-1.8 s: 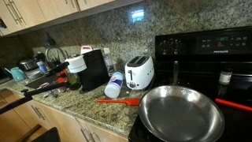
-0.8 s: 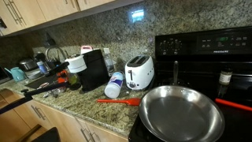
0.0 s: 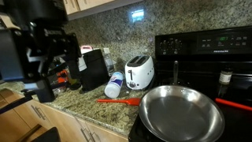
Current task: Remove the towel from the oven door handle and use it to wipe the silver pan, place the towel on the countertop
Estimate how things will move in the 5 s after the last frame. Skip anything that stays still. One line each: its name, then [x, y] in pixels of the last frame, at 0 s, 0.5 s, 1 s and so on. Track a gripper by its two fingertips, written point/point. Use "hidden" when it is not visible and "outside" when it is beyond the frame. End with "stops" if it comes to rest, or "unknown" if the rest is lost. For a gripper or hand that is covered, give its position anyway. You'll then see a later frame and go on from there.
gripper: [49, 100]/[75, 79] [71, 140]/[99, 110] outside/[119, 126] outside/[124, 128] outside/[124, 128] [98, 132]/[123, 117] [106, 133]/[129, 124] outside outside outside outside

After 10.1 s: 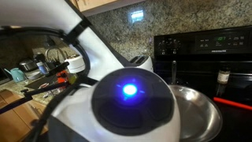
green patterned towel: hidden hidden hidden hidden hidden hidden [152, 135] [149, 114] [141, 91] [138, 80] [138, 80]
gripper: outside outside outside outside outside outside [147, 125]/[148, 124] [141, 75]/[142, 74] [124, 37]/[125, 36] [125, 23]/[125, 21] [125, 24]/[126, 23]

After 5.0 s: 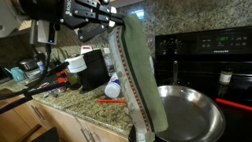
green patterned towel: [138, 80] [137, 71] [136, 62] [138, 64] [143, 82] [143, 89] [145, 93] [152, 102] [157, 112] [159, 114] [160, 115]
gripper: [125, 24]/[126, 23] outside outside [129, 25]/[129, 24] [133, 55]/[133, 54] [132, 63]/[132, 62] [138, 65]/[138, 64] [161, 77]/[161, 76] [171, 106]/[171, 106] [176, 113]/[177, 112] [175, 108]/[175, 108]

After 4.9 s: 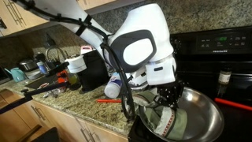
green patterned towel: [161, 115] [160, 115] [154, 113] [156, 112] [162, 112] [168, 112] [173, 113] [175, 113] [176, 113] stops
gripper: [175, 110]/[176, 109] [174, 109]/[174, 109] [166, 112]/[166, 112] [169, 109]/[170, 108] [185, 105]/[186, 105] [189, 109]/[189, 109] [196, 109]/[197, 109] [205, 107]/[205, 107] [204, 108]/[203, 108] [208, 108]/[208, 108] [208, 109]/[207, 108]

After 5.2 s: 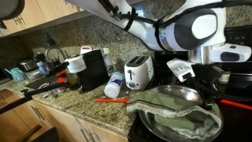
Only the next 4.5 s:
green patterned towel: [178, 113] [179, 114] [180, 116] [181, 116] [180, 116] [174, 115] [167, 113] [165, 112] [159, 110] [158, 109]
gripper: [208, 110]/[207, 109] [209, 112]/[209, 111] [217, 117]/[216, 117] [218, 117]/[216, 117] [218, 117]/[216, 117] [204, 116]/[203, 116] [183, 115]/[183, 114] [180, 114]/[179, 114] [171, 108]/[170, 108] [167, 100]/[166, 100]

